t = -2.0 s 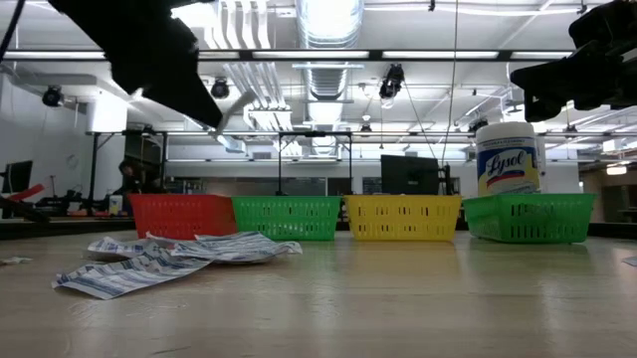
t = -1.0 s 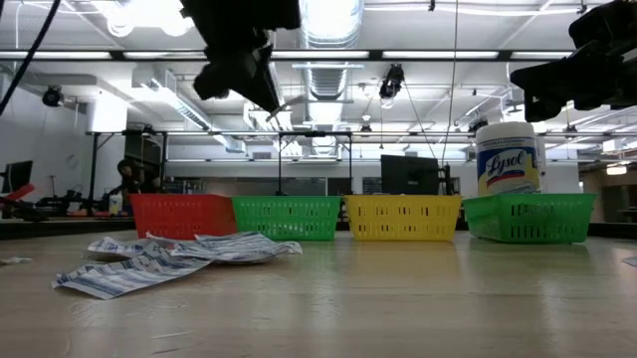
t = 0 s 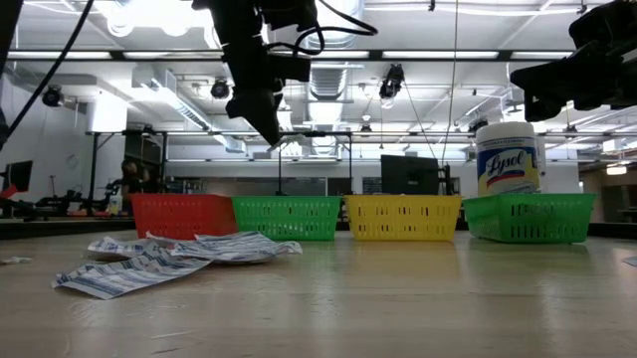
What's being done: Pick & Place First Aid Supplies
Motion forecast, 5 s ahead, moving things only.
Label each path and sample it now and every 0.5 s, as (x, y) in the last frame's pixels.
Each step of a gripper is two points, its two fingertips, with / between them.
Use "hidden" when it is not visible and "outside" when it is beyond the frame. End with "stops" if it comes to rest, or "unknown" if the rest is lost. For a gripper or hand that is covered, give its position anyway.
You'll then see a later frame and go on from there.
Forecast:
small white packet: (285, 141) (293, 175) (295, 210) hidden hidden hidden hidden hidden hidden hidden hidden
robot's left gripper: (276, 139)/(276, 139) (285, 163)/(285, 163) (287, 203)/(287, 203) (286, 212)/(286, 212) (283, 185)/(279, 193) (242, 105)/(242, 101) (147, 56)/(154, 39) (43, 87)/(57, 78) (1, 175)/(15, 172) (4, 211)/(25, 205) outside/(17, 223)

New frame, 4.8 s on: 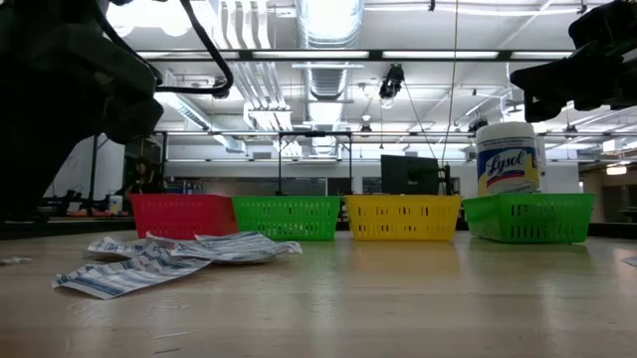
small white packet: (10, 261) (10, 261) (10, 261) (10, 261) (12, 261) (17, 261) (28, 258) stops
robot's left gripper: outside/(19, 216) outside/(12, 247) outside/(2, 270) outside/(1, 271) (18, 261)/(19, 261) (20, 259)/(20, 259) (46, 254)/(46, 254) (53, 232)/(53, 232) (67, 217)/(67, 217) (63, 220)/(82, 216) (67, 224)/(95, 218)

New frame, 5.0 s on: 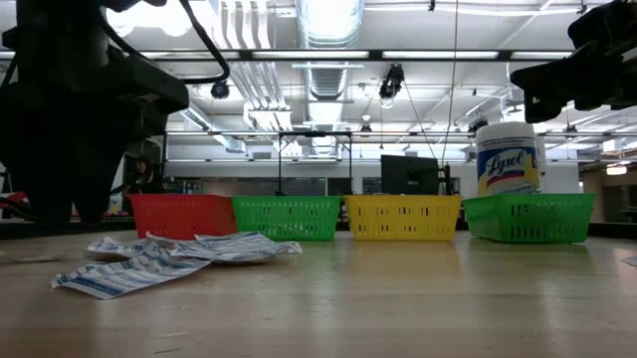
small white packet: (28, 258) (28, 258) (28, 258) (30, 256) (40, 250) (48, 218) (132, 138) (228, 105) (276, 138) (296, 179) (294, 203)
robot's left gripper: (67, 224)/(95, 218) (55, 244)/(86, 238) (24, 256)/(56, 252) (37, 255)/(58, 253) (60, 249)/(65, 248) (76, 221)/(76, 221) (155, 115)/(155, 114) (237, 78)/(237, 78) (284, 132)/(284, 132) (302, 174)/(302, 174) (299, 199)/(299, 199)

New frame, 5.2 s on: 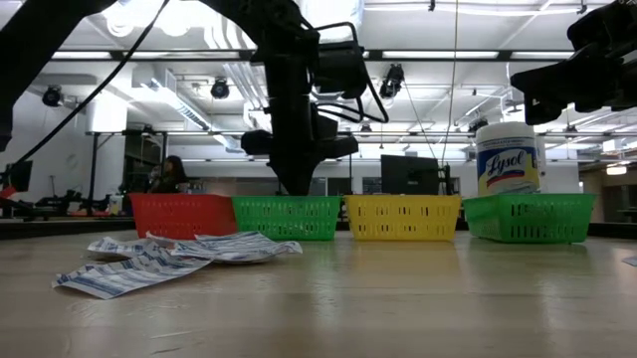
robot's left gripper: (300, 199)/(300, 199) (296, 203)/(300, 204) (288, 166)/(301, 166) (208, 85)/(220, 80) (95, 80)/(88, 70) outside outside outside outside outside outside

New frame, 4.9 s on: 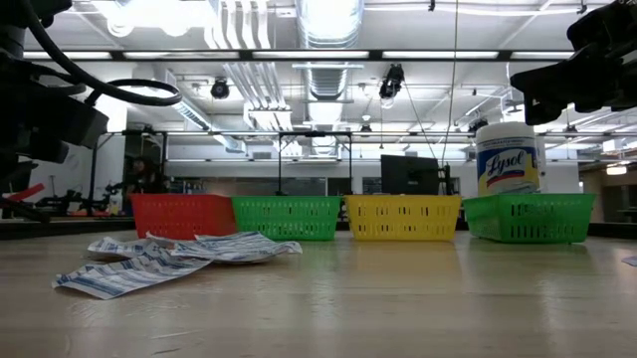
white packet with green print: hidden (5, 191) (10, 192) (9, 212) (8, 225) (9, 225) (10, 229) (11, 233) (11, 234) (25, 221) (6, 241)
robot's left gripper: outside outside (44, 165)/(44, 165) outside outside outside outside (1, 230)/outside outside (20, 216)/(20, 216) outside

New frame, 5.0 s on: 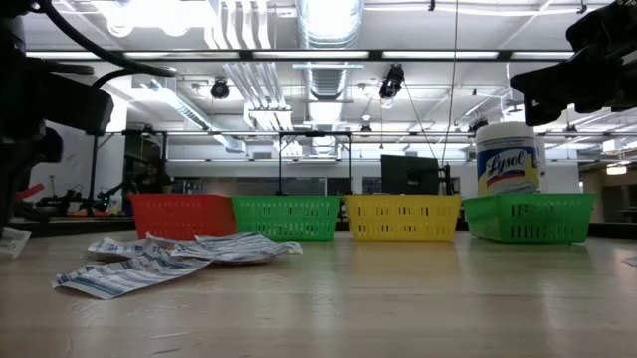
white packet with green print: (6, 241) (6, 241) (6, 241) (7, 241) (8, 242) (21, 217) (161, 93) (266, 95) (285, 147) (300, 188) hidden
robot's left gripper: outside outside outside outside outside (20, 210)/(19, 210) (178, 88)/(178, 88) (273, 89)/(273, 89) (294, 124)/(294, 124) (306, 191)/(306, 191) (303, 191)/(303, 191)

